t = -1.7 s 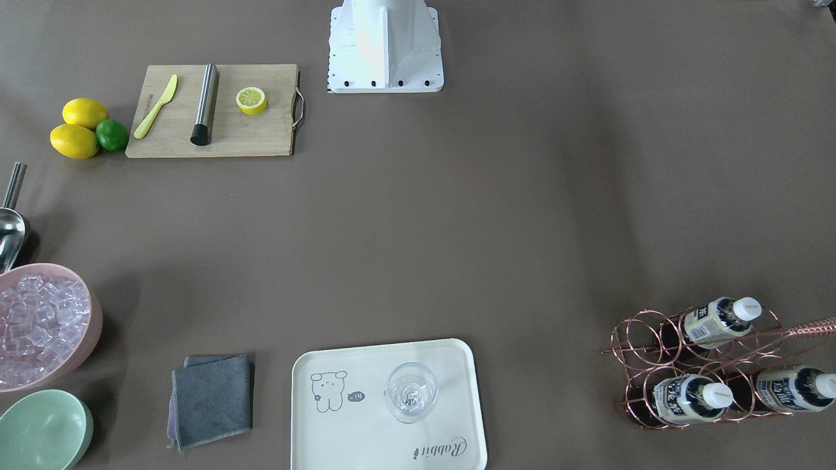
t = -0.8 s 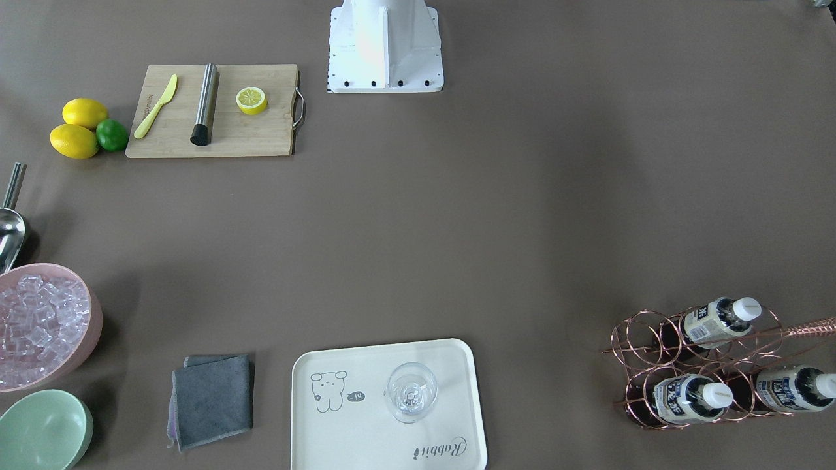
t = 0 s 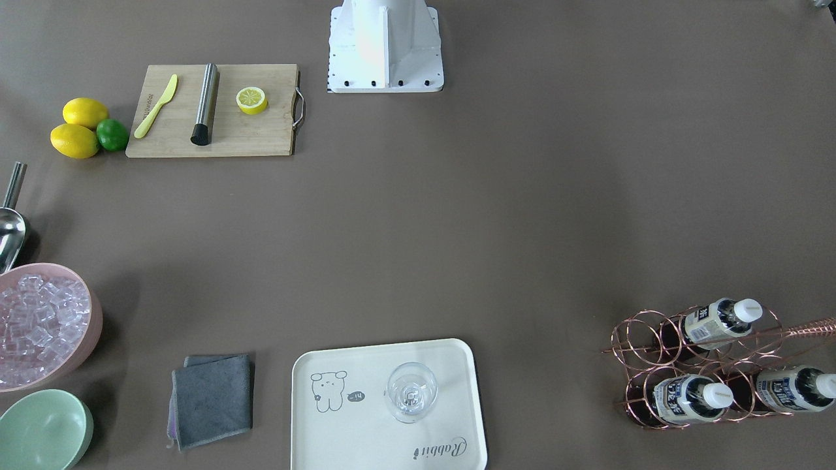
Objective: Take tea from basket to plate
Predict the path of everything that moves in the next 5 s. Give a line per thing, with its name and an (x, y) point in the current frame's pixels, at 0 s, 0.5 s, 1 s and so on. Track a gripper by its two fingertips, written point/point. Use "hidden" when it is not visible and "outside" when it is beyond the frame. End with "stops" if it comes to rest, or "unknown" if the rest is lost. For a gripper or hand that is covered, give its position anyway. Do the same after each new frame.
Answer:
copper wire basket: (718, 368) (718, 368) (718, 368) (718, 368) (718, 368) (719, 362) (719, 347) (719, 320) (719, 249) (648, 222) (573, 197)
white-capped tea bottle: (679, 399) (679, 399) (679, 399) (679, 399) (679, 399) (680, 395) (682, 384) (683, 358) (684, 286) (611, 257) (532, 230)
white-capped tea bottle: (711, 325) (711, 325) (711, 325) (711, 325) (711, 325) (713, 322) (718, 316) (721, 293) (723, 221) (652, 196) (576, 174)
white-capped tea bottle: (781, 389) (781, 389) (781, 389) (781, 389) (781, 389) (783, 384) (786, 372) (790, 346) (796, 276) (719, 247) (637, 221)
robot's left gripper: outside outside outside/(835, 308) outside/(825, 311) outside/(826, 306) outside/(824, 308) outside/(830, 321) outside outside (793, 145)/(783, 132) (666, 120)/(659, 107)

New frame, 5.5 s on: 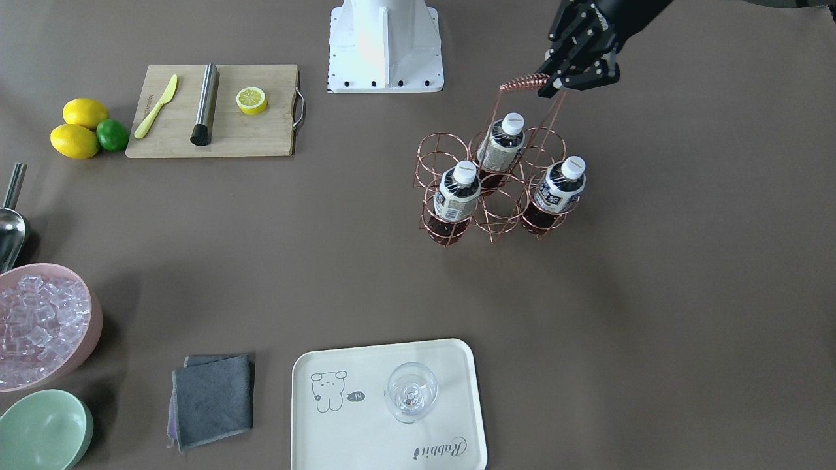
copper wire basket: (498, 172) (453, 161) (413, 152) (406, 152) stops
white-capped tea bottle: (453, 202) (409, 191) (370, 180) (362, 180) (357, 180) (357, 181) (358, 181) (358, 181) (357, 180) (357, 179) (347, 173)
white-capped tea bottle: (499, 151) (455, 141) (414, 132) (404, 130) stops
white-capped tea bottle: (554, 195) (507, 184) (465, 174) (457, 167) (451, 162) (451, 164) stops
robot's left gripper: (539, 99)/(535, 87) (453, 93)/(450, 81) (421, 89)/(419, 77) (405, 97)/(403, 85) (404, 99)/(402, 87) (405, 99)/(403, 87) stops
robot's right gripper: outside outside (37, 191)/(0, 170) (159, 205)/(123, 178) (257, 190)/(215, 166) (326, 168)/(282, 145) (357, 165)/(314, 144) (374, 174)/(334, 153) (372, 170)/(346, 157) (359, 157)/(342, 149) (327, 134)/(310, 124)

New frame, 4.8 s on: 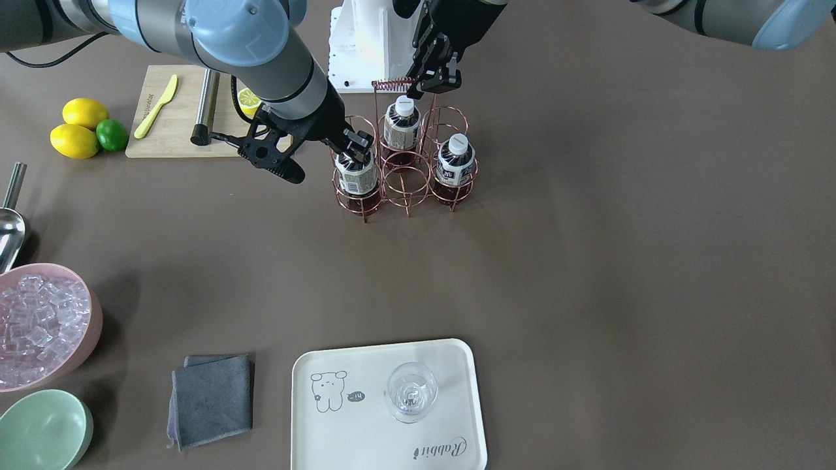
copper wire basket: (404, 154) (404, 154) (411, 158) (431, 168) (485, 185) (569, 211) (638, 238) (706, 266) (733, 332) (744, 362) (742, 371)
white-capped tea bottle: (357, 178) (331, 170) (323, 221) (323, 329) (324, 384) stops
white-capped tea bottle: (401, 131) (401, 131) (411, 134) (432, 144) (487, 161) (570, 185) (637, 212) (703, 240) (739, 299) (753, 328) (749, 339)
white-capped tea bottle: (455, 168) (455, 168) (465, 174) (490, 188) (551, 204) (640, 226) (708, 256) (775, 287) (806, 353) (818, 385) (814, 395)
robot's left gripper: (410, 103)/(408, 91) (411, 99)/(409, 88) (415, 79)/(413, 67) (450, 82)/(446, 71) (575, 109)/(568, 97) (722, 165)/(712, 153) (818, 199)/(806, 186) outside outside outside outside
robot's right gripper: (338, 144)/(321, 135) (309, 138)/(291, 130) (305, 253)/(284, 246) (301, 355)/(280, 348) (314, 378)/(291, 374) (337, 381)/(286, 375) (338, 345)/(269, 340) (193, 264)/(122, 266) outside outside outside

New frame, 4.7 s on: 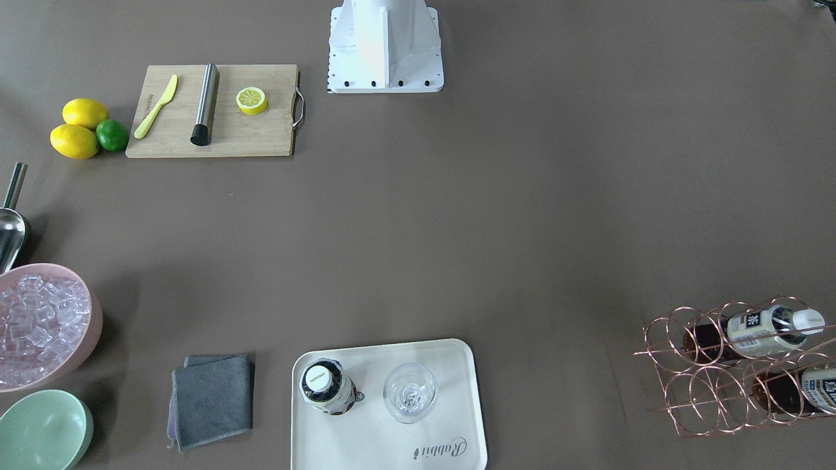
copper wire basket: (745, 367) (740, 373) (736, 379) (734, 383) stops
white-capped tea bottle: (754, 334) (745, 343) (737, 349) (730, 346) stops
white-capped tea bottle: (819, 390) (811, 399) (804, 406) (796, 402) stops

